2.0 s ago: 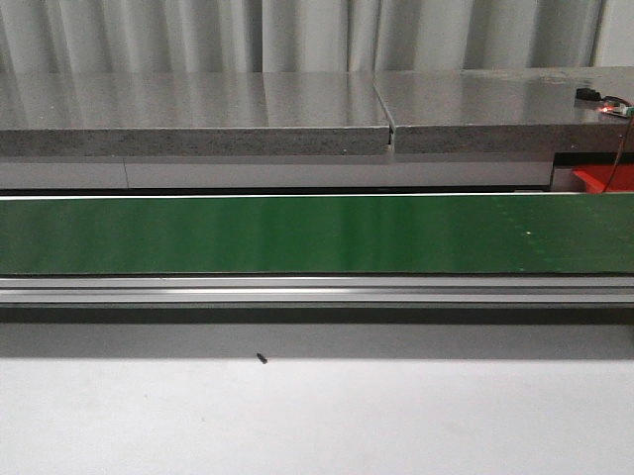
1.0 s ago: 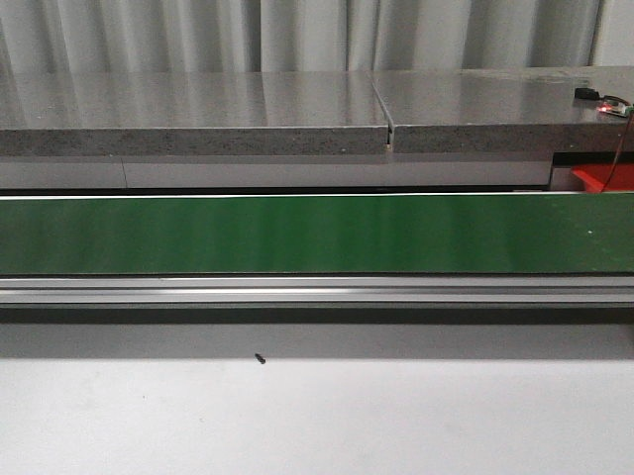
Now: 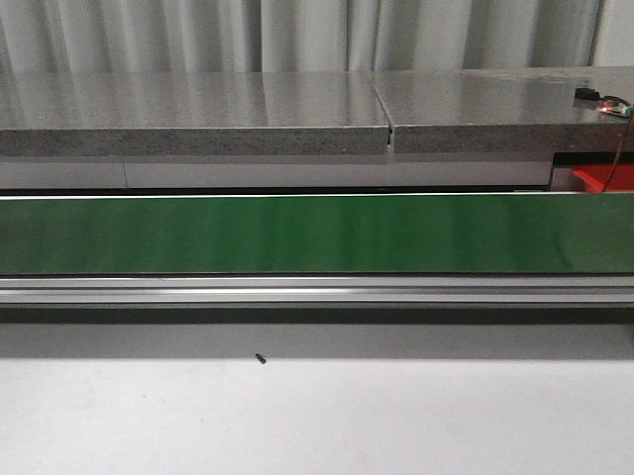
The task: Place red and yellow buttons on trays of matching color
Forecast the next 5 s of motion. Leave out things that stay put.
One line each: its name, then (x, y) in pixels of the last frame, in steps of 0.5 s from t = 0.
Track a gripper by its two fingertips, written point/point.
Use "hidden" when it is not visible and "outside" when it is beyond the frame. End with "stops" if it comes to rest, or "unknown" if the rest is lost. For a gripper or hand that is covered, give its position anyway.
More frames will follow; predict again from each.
red mushroom push button: hidden hidden hidden hidden (16, 187) (44, 187) (73, 187) (101, 186) (130, 186) (157, 186) (183, 186)

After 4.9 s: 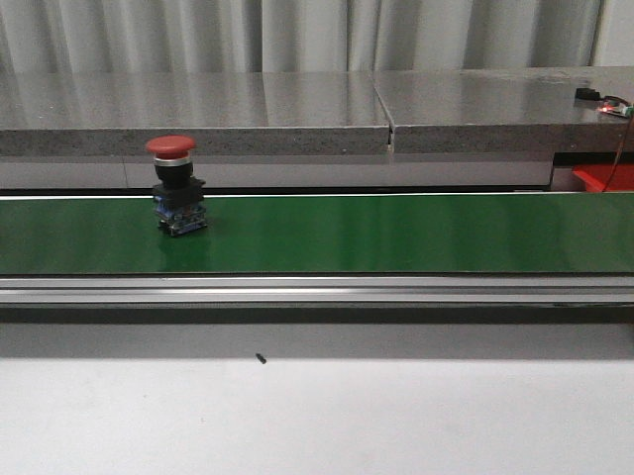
red mushroom push button: (177, 186) (204, 186) (232, 186) (261, 186) (287, 186) (315, 185) (344, 185) (372, 184) (403, 184) (433, 184) (460, 128)
yellow mushroom push button: hidden hidden hidden hidden (6, 206) (19, 198) (39, 195) (67, 195) (97, 194) (128, 194) (158, 194)
robot's right gripper: outside outside outside outside outside outside outside (554, 36)/(622, 58) (448, 125)/(510, 125) (417, 156)/(475, 154) (427, 162)/(458, 161)

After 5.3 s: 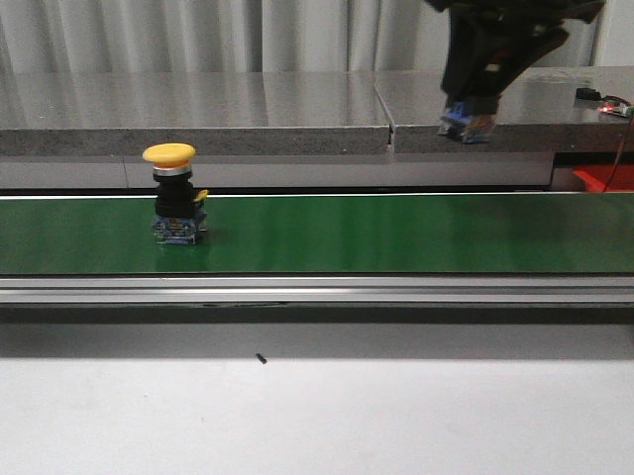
yellow mushroom push button: (175, 194) (204, 194) (234, 194) (264, 194) (293, 193) (323, 193) (354, 193) (385, 192) (415, 192) (469, 163) (525, 124)
robot's right gripper: (456, 86)/(487, 87) outside outside outside outside outside (619, 48)/outside (458, 91)/(520, 91) (394, 147)/(451, 142) (407, 180)/(438, 175) (541, 78)/(578, 80)

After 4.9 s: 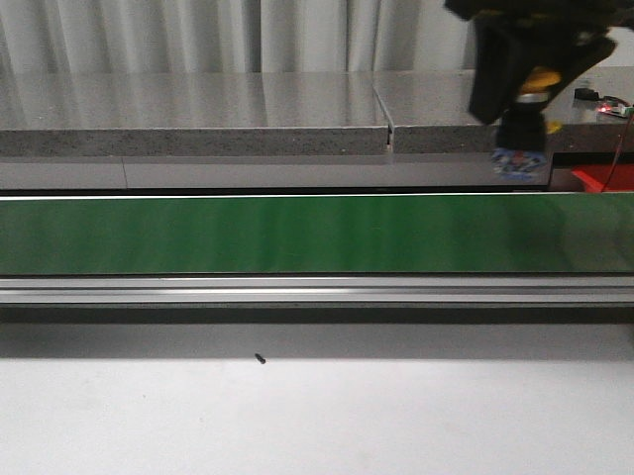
robot's right gripper: (492, 105)/(527, 105) outside outside outside outside outside outside outside outside outside outside

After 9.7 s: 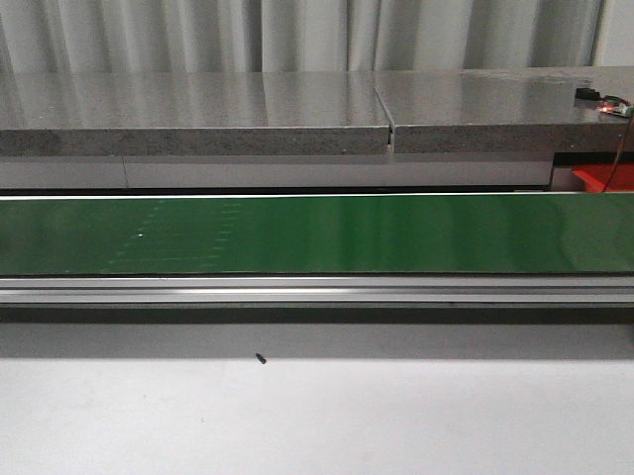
red mushroom push button: hidden hidden hidden hidden hidden hidden (7, 209) (25, 203) (49, 199) (81, 198) (112, 198)

